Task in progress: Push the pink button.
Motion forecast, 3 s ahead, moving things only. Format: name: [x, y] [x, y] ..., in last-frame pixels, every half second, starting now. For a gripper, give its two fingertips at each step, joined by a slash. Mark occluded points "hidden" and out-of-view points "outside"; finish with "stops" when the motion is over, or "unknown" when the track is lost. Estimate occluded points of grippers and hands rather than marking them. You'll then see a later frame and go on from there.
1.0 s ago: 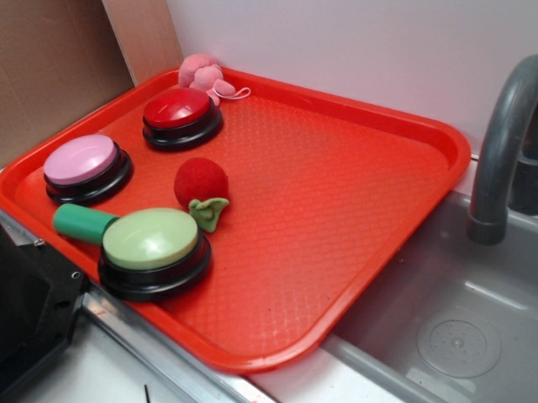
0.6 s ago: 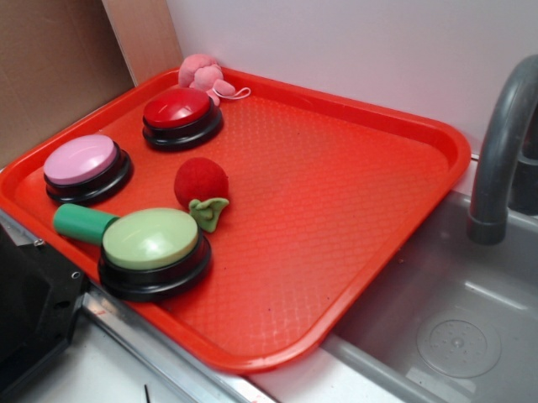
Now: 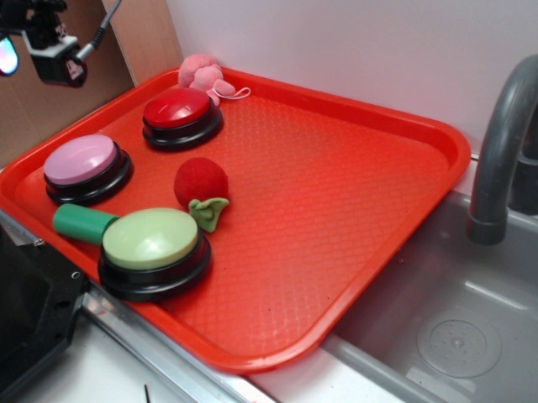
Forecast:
robot's right gripper: [10, 72]/[68, 80] [33, 132]/[86, 137] [60, 146]/[108, 154] [62, 144]/[109, 153] [47, 133]/[96, 141] [40, 107]/[89, 114] [38, 83]/[87, 88]

